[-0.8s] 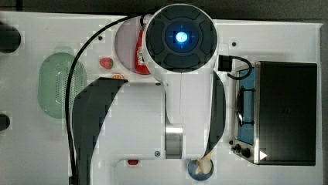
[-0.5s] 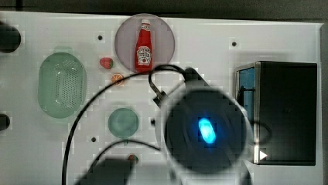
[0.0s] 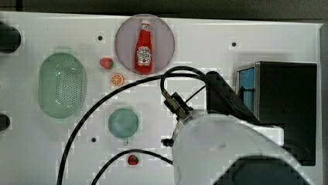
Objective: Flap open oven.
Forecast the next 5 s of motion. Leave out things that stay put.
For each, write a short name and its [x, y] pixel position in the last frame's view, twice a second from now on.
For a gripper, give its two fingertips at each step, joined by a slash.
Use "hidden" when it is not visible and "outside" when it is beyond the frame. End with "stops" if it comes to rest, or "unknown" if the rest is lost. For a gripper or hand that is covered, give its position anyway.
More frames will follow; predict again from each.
blue toaster oven door: [247, 105] [247, 105] [247, 105] [247, 105] [247, 105] [247, 105] [247, 105] [242, 105] [229, 105] [220, 104] [218, 104]
gripper: [201, 133]/[182, 109] [204, 128]/[196, 118] [238, 133]/[228, 126] [273, 118]/[262, 115] [263, 114]/[255, 113] [255, 114]/[247, 113] [257, 114]/[249, 113] [245, 109]/[237, 109] [221, 104]/[215, 105] [203, 107]/[197, 108] [198, 109]/[194, 110]

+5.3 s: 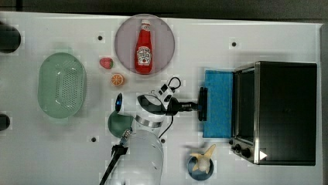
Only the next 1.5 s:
gripper: [198, 108]/[193, 109] [190, 99]/[185, 97] [176, 81]/[170, 73] [196, 98]/[191, 88]

